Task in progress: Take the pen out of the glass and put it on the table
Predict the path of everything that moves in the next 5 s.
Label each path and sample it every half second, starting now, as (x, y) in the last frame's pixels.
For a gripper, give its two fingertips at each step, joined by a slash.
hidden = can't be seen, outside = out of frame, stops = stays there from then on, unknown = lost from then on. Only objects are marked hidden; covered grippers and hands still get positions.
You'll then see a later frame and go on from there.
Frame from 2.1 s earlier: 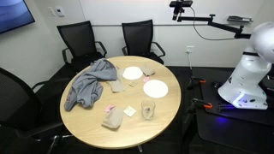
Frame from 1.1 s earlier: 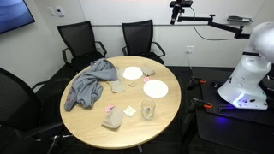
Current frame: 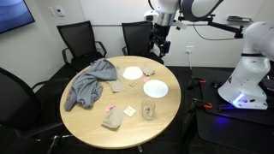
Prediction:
gripper: (151, 49)/(160, 58) (148, 68)/(161, 74) (148, 80)/(163, 84) (145, 86)/(159, 91) (150, 92)/(164, 98) (153, 97)/(164, 101) (153, 101)/(159, 103) (149, 102)/(155, 104) (145, 103)/(151, 105) (142, 104)/(147, 106) (141, 107)/(147, 108)

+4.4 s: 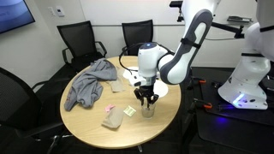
black and grey marker pen: (148, 110) (147, 109) (146, 108) (144, 103) (141, 97) (139, 87) (139, 71) (139, 78) (137, 82) (135, 86) (134, 91)
gripper: (142, 104)/(148, 106) (141, 106)/(147, 108) (143, 108)/(147, 109) (144, 107)/(146, 108) (141, 102)/(143, 102) (137, 85)/(139, 86) (137, 69)/(138, 71) (137, 76)/(138, 78) (136, 82)/(137, 84) (135, 88)/(136, 90) (131, 89)/(132, 91)

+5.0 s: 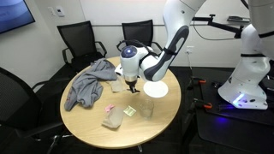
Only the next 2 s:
gripper: (131, 89)/(132, 91) (129, 87)/(131, 94) (128, 75)/(131, 86) (133, 65)/(138, 76) (136, 63)/(141, 74)

